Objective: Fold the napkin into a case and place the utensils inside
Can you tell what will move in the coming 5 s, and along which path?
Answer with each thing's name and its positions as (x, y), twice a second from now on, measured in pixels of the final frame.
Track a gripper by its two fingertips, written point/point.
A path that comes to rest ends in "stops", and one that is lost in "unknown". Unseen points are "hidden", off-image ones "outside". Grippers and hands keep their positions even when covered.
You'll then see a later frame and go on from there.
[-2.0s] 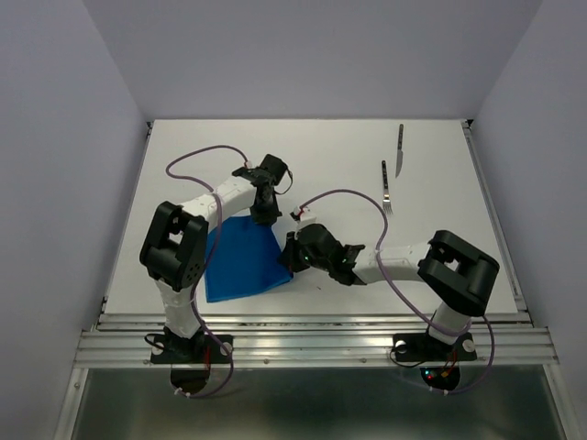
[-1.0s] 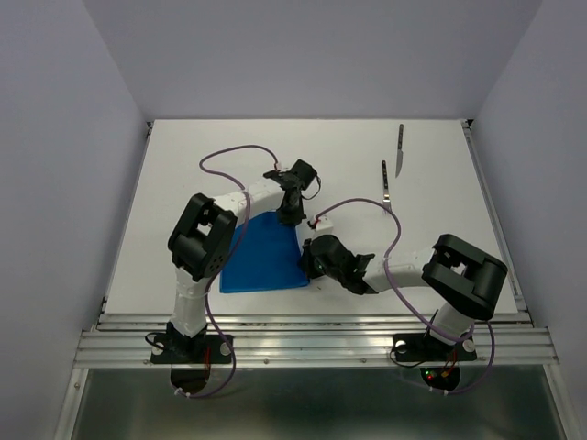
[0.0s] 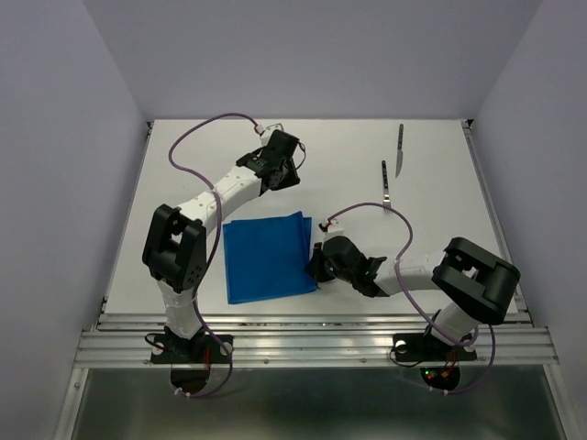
robot's left gripper: (285, 183)/(293, 181) (283, 196)/(290, 194) (299, 214)/(306, 212) (304, 216)/(307, 216) (305, 217)/(305, 217) (305, 217)/(305, 217) (310, 212)/(310, 212) (315, 211)/(315, 211) (315, 216)/(315, 216) stops
robot's right gripper: (307, 268)/(307, 268) (319, 258)/(335, 257) (314, 238)/(323, 239) (313, 233)/(318, 234) (313, 223)/(319, 224) (314, 221)/(314, 221) (315, 220)/(315, 220) (316, 219)/(316, 219) (333, 221)/(337, 222) (327, 226)/(327, 226) (321, 226)/(321, 226)

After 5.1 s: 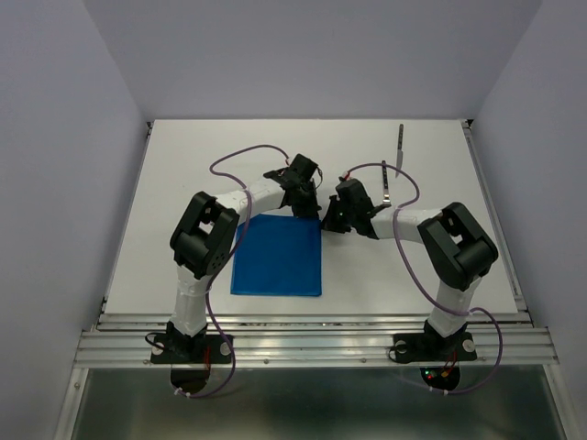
robot's left gripper: (318, 218)/(318, 218) (321, 218)/(321, 218) (324, 214)/(324, 214) (315, 217)/(328, 213) (298, 207)/(302, 205) (267, 212)/(267, 212) (267, 216)/(267, 216) (261, 211)/(261, 211) (254, 205)/(254, 205) (250, 211)/(250, 211) (252, 213)/(252, 213)
robot's right gripper: (321, 225)/(321, 225) (321, 223)/(321, 223) (325, 223)/(325, 223) (335, 229)/(336, 229) (323, 267)/(323, 267) (321, 287)/(321, 287) (324, 281)/(324, 281) (321, 288)/(321, 288) stops

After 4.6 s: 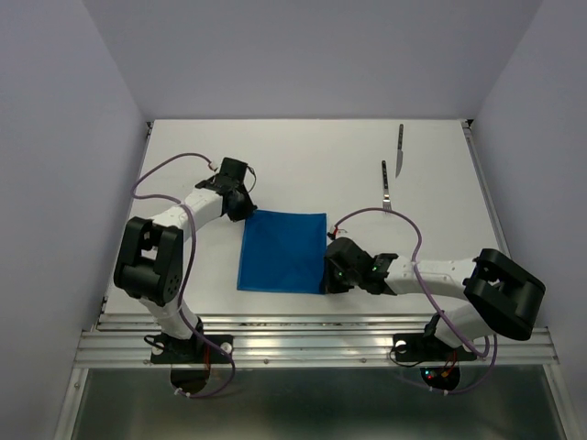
blue napkin: (283, 252) (283, 252) (284, 251) (285, 250) (286, 248) (291, 244) stops
robot's left gripper: (251, 215)/(251, 215) (253, 213)/(253, 213) (255, 213)/(255, 213) (251, 206)/(251, 206) (252, 211)/(252, 211) (247, 204)/(251, 202) (229, 194)/(234, 191) (227, 212)/(232, 209) (212, 209)/(217, 205) (209, 212)/(214, 209) (214, 213)/(218, 210)
robot's right gripper: (321, 287)/(321, 287) (321, 286)/(321, 286) (321, 285)/(321, 285) (321, 285)/(321, 285) (325, 280)/(325, 280) (331, 266)/(333, 265) (311, 257)/(324, 254) (302, 250)/(316, 246) (266, 230)/(282, 225) (290, 249)/(302, 246) (318, 266)/(328, 264)

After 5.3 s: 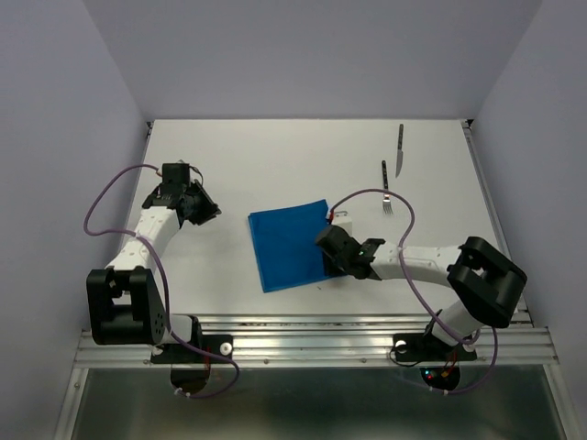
robot's right gripper: (327, 264)/(337, 263) (308, 240)/(322, 237) (257, 223)/(279, 215) (253, 230)/(276, 220) (254, 229)/(276, 219) (250, 234)/(271, 222) (254, 231)/(273, 221) (256, 230)/(268, 224) (259, 230)/(275, 223) (256, 228)/(278, 218) (260, 233)/(278, 224)

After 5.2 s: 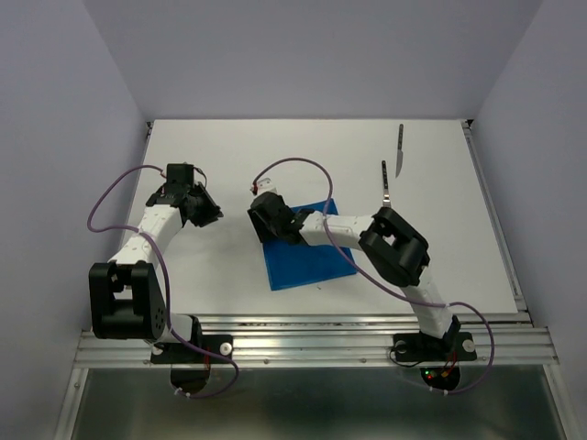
robot's left gripper: (217, 218)/(222, 214) (218, 220)/(225, 215) (239, 228)/(258, 214) (244, 235)/(261, 222) (258, 231)/(265, 225) (260, 230)/(260, 230) (257, 229)/(257, 229) (257, 230)/(257, 230) (255, 233)/(255, 233) (255, 233)/(255, 233) (254, 229)/(254, 229)
robot's right gripper: (262, 229)/(277, 222) (270, 223)/(270, 223) (265, 233)/(265, 233) (265, 237)/(265, 237) (266, 238)/(266, 238) (263, 235)/(280, 228) (272, 273)/(292, 258) (275, 282)/(288, 273) (285, 277)/(285, 277) (286, 278)/(286, 278) (281, 283)/(287, 280)

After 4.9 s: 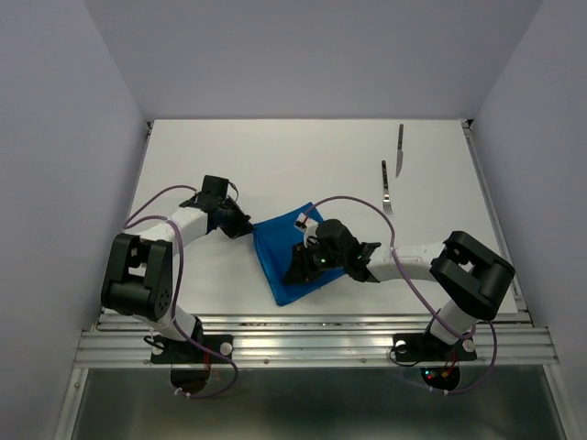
robot's left gripper: (254, 229)/(254, 229) (254, 228)/(254, 228) (253, 229)/(253, 229) (253, 228)/(253, 228) (252, 229)/(252, 229) (252, 228)/(253, 227) (241, 230)/(249, 220) (246, 228)/(246, 228) (258, 237)/(258, 237) (262, 234)/(262, 234) (265, 234)/(265, 234)
robot's right gripper: (281, 282)/(286, 280) (277, 272)/(294, 264) (258, 255)/(279, 240) (252, 247)/(271, 232) (256, 242)/(264, 236) (258, 238)/(258, 238) (263, 236)/(263, 236) (263, 235)/(263, 235) (262, 244)/(262, 244) (262, 246)/(262, 246) (258, 244)/(267, 244)

